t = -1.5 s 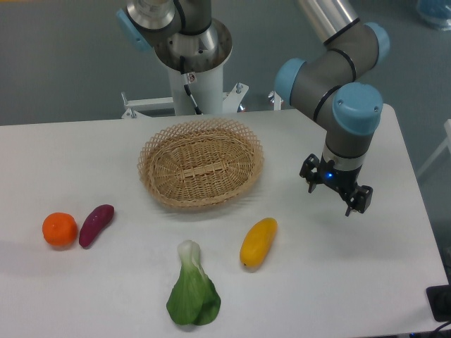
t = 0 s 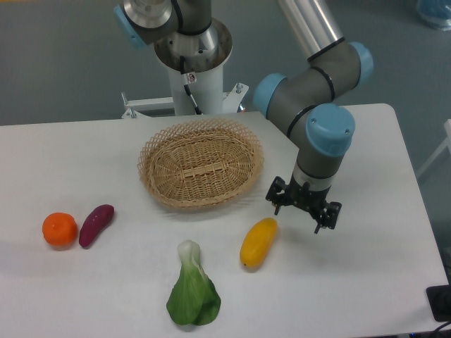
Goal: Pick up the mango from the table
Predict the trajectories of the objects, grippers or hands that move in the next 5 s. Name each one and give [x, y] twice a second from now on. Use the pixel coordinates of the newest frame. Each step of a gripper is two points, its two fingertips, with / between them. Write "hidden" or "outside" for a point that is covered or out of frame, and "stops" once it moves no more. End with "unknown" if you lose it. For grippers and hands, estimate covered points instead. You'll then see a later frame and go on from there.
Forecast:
yellow mango: [259, 242] [259, 242] [259, 242] [259, 242] [259, 242] [258, 242] [259, 242] [266, 242] [285, 239] [311, 226] [326, 216]
gripper: [315, 229]/[279, 212] [296, 245]/[259, 230] [283, 252]/[247, 235] [274, 259]/[240, 241] [271, 259]/[237, 240] [269, 257]/[238, 239] [264, 254]/[243, 243] [270, 255]/[249, 244] [290, 254]/[267, 243] [322, 239]/[297, 229] [335, 229]/[311, 217]

